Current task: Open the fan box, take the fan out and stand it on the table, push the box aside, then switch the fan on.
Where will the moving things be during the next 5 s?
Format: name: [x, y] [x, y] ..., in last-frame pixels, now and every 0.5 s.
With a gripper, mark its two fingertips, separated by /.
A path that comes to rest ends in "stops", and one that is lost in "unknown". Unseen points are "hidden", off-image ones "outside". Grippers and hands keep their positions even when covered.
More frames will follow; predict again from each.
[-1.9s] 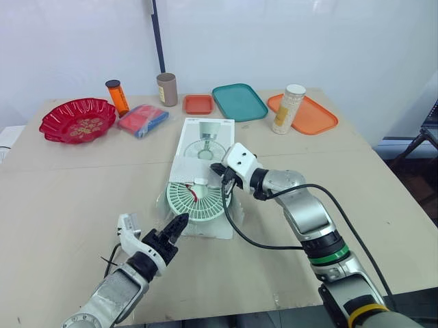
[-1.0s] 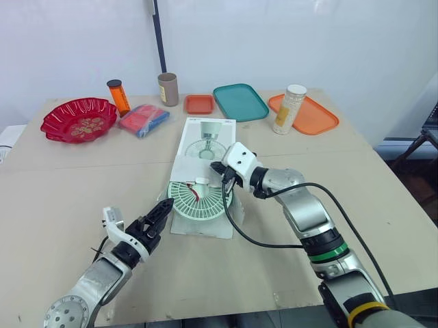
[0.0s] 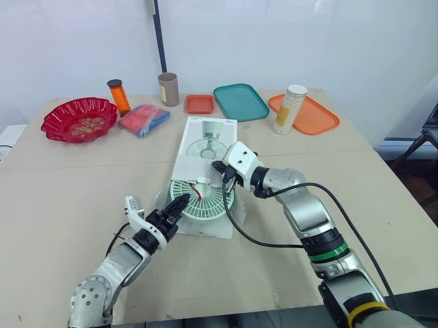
mint green desk fan: [203, 184] [203, 184] [198, 191] [193, 199] [189, 207] [186, 215] [183, 222] [180, 224] [176, 225] [173, 228] [171, 229]
left gripper: [190, 194]/[184, 208] [190, 194]/[184, 208] [183, 202]/[179, 217] [177, 211]/[173, 225] [172, 221]/[168, 235] [168, 231]/[164, 245] [165, 240]/[162, 253] [161, 242]/[158, 255] [154, 244]/[151, 258] [127, 242]/[124, 253] [81, 227]/[100, 229]

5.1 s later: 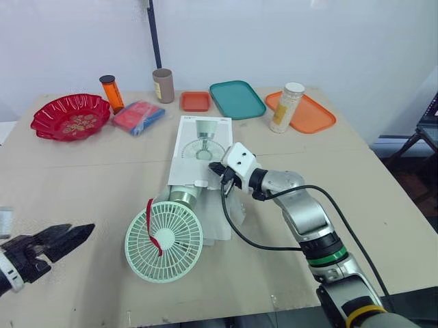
mint green desk fan: [171, 229] [170, 230] [170, 230] [172, 229] [172, 229] [172, 228] [175, 228] [175, 228] [174, 226] [177, 224] [176, 215]
left gripper: [72, 224]/[95, 224] [82, 225]/[102, 238] [91, 224]/[106, 252] [108, 202]/[115, 237] [124, 190]/[128, 224] [134, 196]/[137, 227] [148, 204]/[148, 231] [162, 211]/[158, 235] [165, 215]/[160, 233] [165, 212]/[161, 228] [163, 198]/[159, 217]
right gripper: [208, 165]/[211, 180] [221, 160]/[215, 187] [235, 161]/[228, 195] [242, 170]/[242, 208] [246, 180]/[251, 222] [252, 188]/[261, 233] [254, 189]/[262, 233] [254, 187]/[261, 231] [254, 185]/[260, 230] [252, 186]/[258, 230] [252, 184]/[257, 228]

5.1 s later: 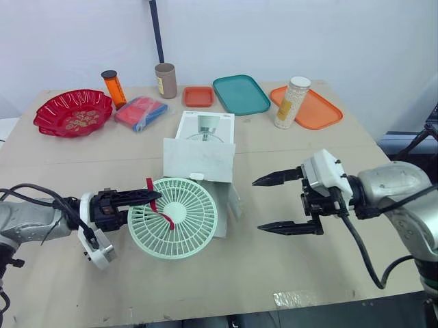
mint green desk fan: [175, 213] [175, 226] [170, 221] [164, 208] [152, 194] [127, 186] [79, 203] [36, 214] [28, 199] [40, 175] [50, 164]
white cardboard fan box: [201, 163] [202, 170] [196, 171] [192, 170] [193, 171] stops
left gripper: [162, 195]/[158, 214] [163, 204]/[158, 227] [157, 198]/[152, 226] [146, 186]/[146, 218] [129, 180]/[139, 209] [104, 180]/[120, 204] [51, 197]/[74, 222] outside [0, 191]/[21, 199] [5, 179]/[35, 186] [15, 168]/[53, 175]
right gripper: [252, 184]/[257, 228] [248, 173]/[252, 214] [247, 172]/[250, 212] [248, 176]/[250, 215] [248, 177]/[249, 216] [244, 173]/[245, 214] [234, 174]/[238, 216] [227, 176]/[234, 219] [224, 178]/[229, 223] [220, 182]/[224, 229] [217, 178]/[219, 224]

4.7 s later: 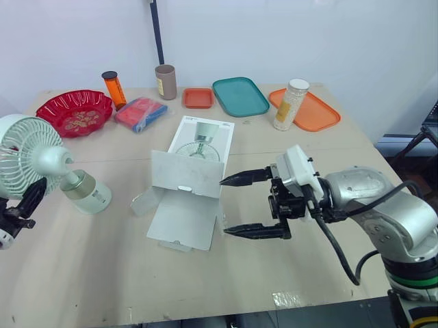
mint green desk fan: [46, 167] [53, 162] [55, 162] [54, 163] [53, 163] [53, 164] [53, 164] stops
left gripper: [8, 171]/[45, 178] [20, 167]/[58, 173] [24, 167]/[62, 172] [19, 170]/[73, 181] [18, 189]/[69, 203] [19, 212]/[59, 229] [21, 234]/[50, 254] [70, 210]/[91, 240] [120, 187]/[133, 225] [129, 186]/[142, 224] [138, 185]/[150, 222]
right gripper: [219, 183]/[223, 230] [216, 175]/[216, 219] [214, 160]/[207, 200] [211, 154]/[202, 193] [214, 160]/[206, 199] [218, 169]/[212, 208] [222, 177]/[218, 217] [224, 180]/[212, 212] [227, 184]/[206, 208] [222, 184]/[208, 204] [217, 183]/[211, 200]

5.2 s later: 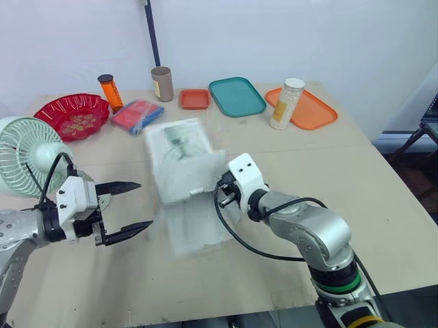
white cardboard fan box: [188, 176] [210, 179] [232, 181] [267, 184] [312, 184] [335, 183] [348, 183] [356, 179] [353, 174] stops
left gripper: [142, 185]/[154, 221] [150, 182]/[161, 218] [158, 179]/[168, 214] [168, 177]/[177, 211] [178, 175]/[186, 209] [185, 174]/[193, 208] [194, 172]/[200, 206] [193, 173]/[200, 207] [188, 177]/[196, 210] [167, 186]/[182, 216] [146, 195]/[168, 222]
right gripper: [215, 183]/[211, 198] [244, 184]/[240, 199] [273, 185]/[268, 200] [313, 188]/[306, 204] [360, 192]/[347, 210] [384, 195]/[369, 212] [398, 194]/[383, 210] [404, 186]/[385, 201] [399, 179]/[372, 199] [340, 174]/[320, 200] [281, 169]/[268, 202]

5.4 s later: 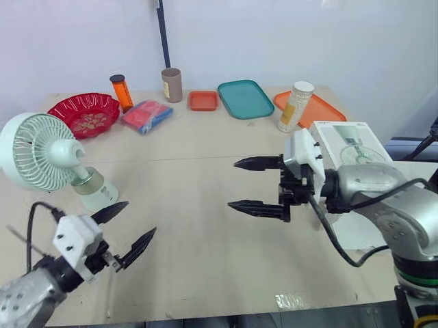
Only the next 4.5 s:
mint green desk fan: [57, 162] [55, 163] [55, 163] [55, 163] [54, 164] [53, 164] [78, 158] [104, 151] [130, 145] [143, 144]
left gripper: [129, 202]/[157, 227] [50, 223]/[92, 232] [7, 206]/[52, 207] [8, 180]/[54, 180] [15, 170]/[58, 171] [18, 167]/[55, 170] [45, 160]/[80, 164] [71, 153]/[105, 157] [98, 146]/[130, 150] [114, 144]/[144, 148]
right gripper: [233, 165]/[227, 204] [217, 171]/[213, 210] [215, 170]/[209, 207] [214, 170]/[206, 205] [213, 171]/[204, 206] [213, 172]/[204, 206] [208, 164]/[197, 197] [202, 156]/[190, 189] [197, 148]/[183, 180] [190, 143]/[174, 172]

